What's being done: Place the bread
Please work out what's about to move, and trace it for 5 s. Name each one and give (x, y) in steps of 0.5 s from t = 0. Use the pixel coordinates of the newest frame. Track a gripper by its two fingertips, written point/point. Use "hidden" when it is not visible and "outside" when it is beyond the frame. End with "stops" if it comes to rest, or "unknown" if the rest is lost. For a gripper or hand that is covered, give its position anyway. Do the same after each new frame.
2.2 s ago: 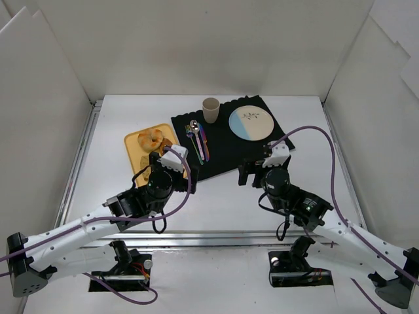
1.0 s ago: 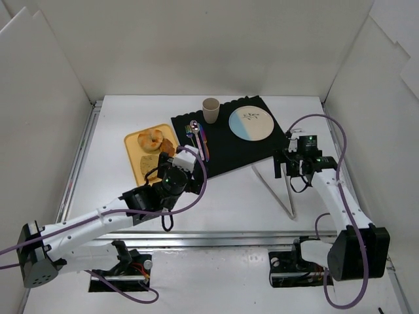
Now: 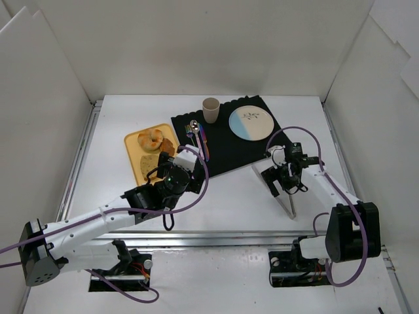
metal tongs: (279, 189) (279, 189) (278, 189) (277, 181) (275, 165) (250, 153) (201, 158) (183, 160) (180, 167) (183, 170) (184, 170)
robot's left gripper: (174, 164)/(198, 173) (175, 164)/(199, 172) (174, 164)/(199, 172) (174, 164)/(198, 172) (175, 164)/(199, 173) (162, 162)/(187, 168) (115, 167)/(141, 159) (121, 168)/(148, 161) stops
robot's right gripper: (274, 194)/(292, 184) (273, 201)/(290, 190) (272, 201)/(289, 190) (276, 198)/(287, 191) (277, 169)/(286, 164) (247, 158)/(255, 153) (193, 162)/(200, 156) (183, 165)/(191, 158) (181, 175)/(189, 168) (185, 174)/(191, 169) (185, 177)/(193, 170)

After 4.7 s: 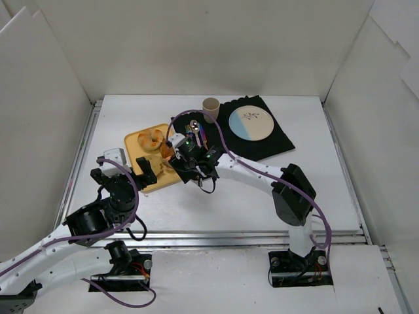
metal tongs: (183, 170) (185, 170) (189, 157) (252, 126) (260, 123) (256, 125) (256, 125) (272, 137) (278, 167) (276, 179) (274, 188)
small round bread roll: (168, 164) (170, 162) (175, 142) (247, 108) (256, 113) (252, 117) stops
robot's left gripper: (121, 167)/(149, 161) (121, 167)/(148, 161) (122, 167)/(149, 161) (123, 166)/(151, 161) (127, 166)/(155, 161) (129, 165)/(156, 161) (129, 165)/(157, 161) (129, 165)/(157, 161) (135, 165)/(162, 163) stops
robot's right gripper: (185, 176)/(192, 169) (186, 176)/(192, 171) (191, 162)/(198, 157) (260, 125)/(268, 124) (259, 126)/(266, 127) (253, 130)/(261, 130) (253, 131)/(263, 131) (275, 136)/(285, 135) (278, 179)/(288, 175) (275, 187)/(284, 181) (277, 195)/(286, 188)

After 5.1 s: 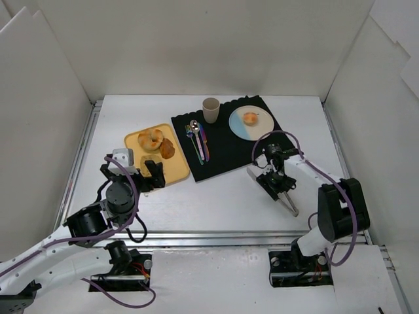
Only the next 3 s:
robot's left gripper: (135, 165)/(162, 163) (134, 165)/(161, 163) (134, 165)/(161, 163) (135, 165)/(162, 163) (151, 163)/(178, 167) (164, 163)/(189, 172) (163, 163)/(187, 172)
robot's right gripper: (277, 200)/(286, 193) (276, 203)/(286, 194) (276, 205)/(290, 193) (271, 174)/(291, 163) (239, 154)/(262, 148) (249, 177)/(271, 168) (253, 177)/(274, 168)

